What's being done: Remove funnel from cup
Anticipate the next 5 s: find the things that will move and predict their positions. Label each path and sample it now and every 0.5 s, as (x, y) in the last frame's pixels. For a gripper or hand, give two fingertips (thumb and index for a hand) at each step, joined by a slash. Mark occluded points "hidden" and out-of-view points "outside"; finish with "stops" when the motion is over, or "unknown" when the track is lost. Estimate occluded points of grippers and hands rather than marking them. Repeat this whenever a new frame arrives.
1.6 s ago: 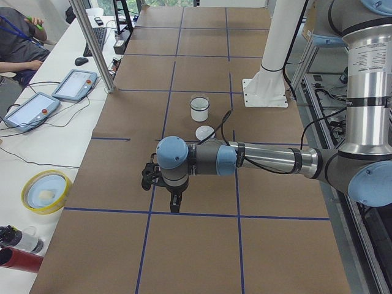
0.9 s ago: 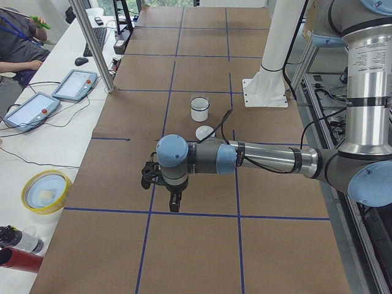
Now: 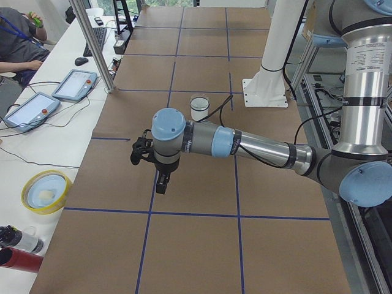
clear funnel: (200, 101) (200, 101) (200, 101) (200, 101) (200, 101) (200, 101) (200, 101) (200, 101) (200, 100) (200, 98) (190, 94)
robot's left gripper: (163, 190)/(170, 168) (148, 185)/(157, 164) (142, 172)/(151, 152) (145, 166)/(154, 146) (158, 139)/(163, 122) (176, 108)/(176, 93) (196, 95)/(193, 84) (203, 99)/(200, 90) (200, 98)/(200, 95) (198, 96)/(198, 95) (194, 83)/(194, 82)

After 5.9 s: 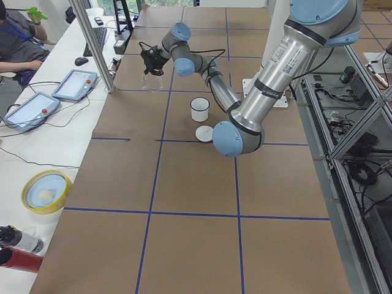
clear funnel: (153, 83) (145, 100) (137, 118) stops
robot's left gripper: (147, 74)/(146, 74) (127, 96)/(126, 96) (130, 111)/(130, 110) (134, 113)/(130, 108) (142, 104)/(135, 89) (162, 96)/(158, 81) (185, 96)/(183, 82) (196, 114)/(198, 101) (197, 127)/(200, 115) (203, 134)/(206, 121) (204, 136)/(207, 124)

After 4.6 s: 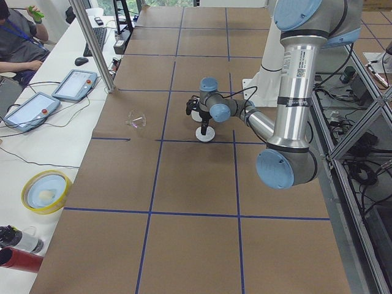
white round lid: (205, 134) (205, 134) (205, 134) (205, 133) (206, 130) (206, 125) (202, 111) (199, 99) stops
robot's left gripper: (204, 135)/(207, 123) (204, 136)/(207, 124) (205, 136)/(207, 123) (205, 135)/(207, 124) (205, 131)/(206, 127) (207, 127)/(208, 122) (208, 117)/(209, 112) (199, 97)/(199, 93) (195, 95)/(195, 90) (197, 97)/(197, 93) (200, 99)/(200, 95)

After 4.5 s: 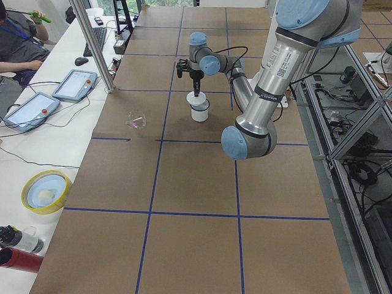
hand on the right: (30, 13)/(34, 15) (23, 10)/(27, 12) (18, 8)/(22, 9) (14, 6)/(19, 7) (20, 9)/(24, 10) (26, 11)/(30, 13) (28, 12)/(32, 14) (28, 11)/(32, 13) (29, 12)/(33, 14) (31, 14)/(35, 16) (32, 15)/(37, 17)
robot's left gripper: (197, 97)/(197, 93) (200, 99)/(200, 94) (201, 101)/(200, 97) (201, 101)/(201, 97) (201, 101)/(201, 97) (201, 103)/(200, 92) (191, 104)/(194, 93) (172, 129)/(178, 115) (170, 189)/(175, 170) (177, 219)/(179, 197) (175, 216)/(177, 194)

